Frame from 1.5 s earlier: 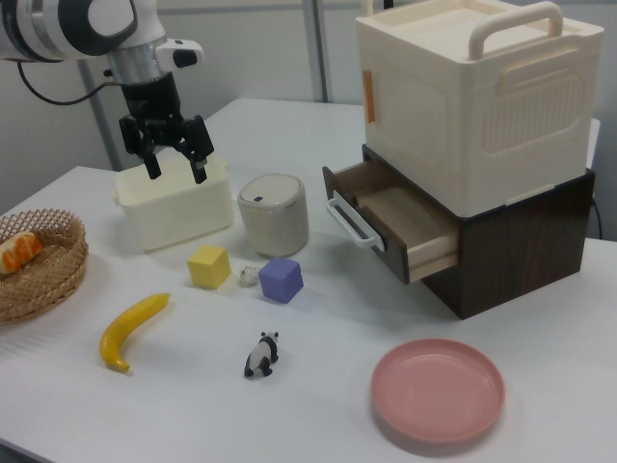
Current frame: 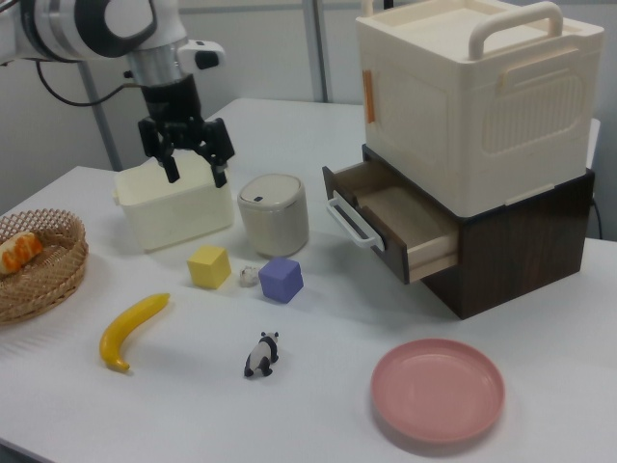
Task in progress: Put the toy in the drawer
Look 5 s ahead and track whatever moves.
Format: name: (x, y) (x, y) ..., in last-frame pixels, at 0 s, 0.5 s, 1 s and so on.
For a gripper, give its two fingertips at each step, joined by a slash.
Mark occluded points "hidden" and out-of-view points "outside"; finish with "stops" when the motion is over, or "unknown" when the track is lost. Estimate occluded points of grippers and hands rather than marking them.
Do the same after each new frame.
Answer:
toy panda: (262, 355) (262, 355) (262, 355) (262, 355) (260, 355) (256, 342) (242, 276) (228, 210) (232, 180) (250, 178) (281, 179)
gripper: (222, 186)/(178, 182) (256, 203)/(208, 200) (265, 278)/(218, 271) (273, 344)/(228, 337) (271, 363)/(248, 360) (272, 356)/(253, 353) (269, 281)/(249, 280) (238, 195)/(218, 196) (234, 184)/(214, 187) (252, 173)/(232, 178) (304, 173)/(286, 182)

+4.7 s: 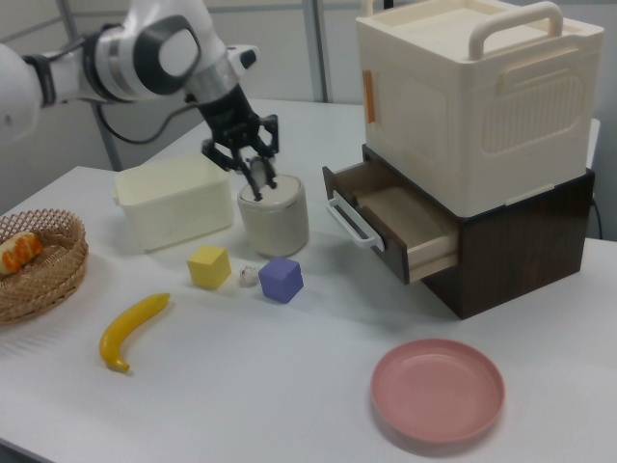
toy panda: (259, 176) (301, 181) (343, 186) (375, 190) stops
gripper: (272, 175)/(253, 182) (332, 169)/(315, 179) (373, 162)/(358, 176) (385, 154)/(361, 176) (378, 143)/(354, 163) (322, 151)/(293, 163) (261, 166)/(227, 166) (229, 181)/(189, 179) (209, 183)/(168, 177) stops

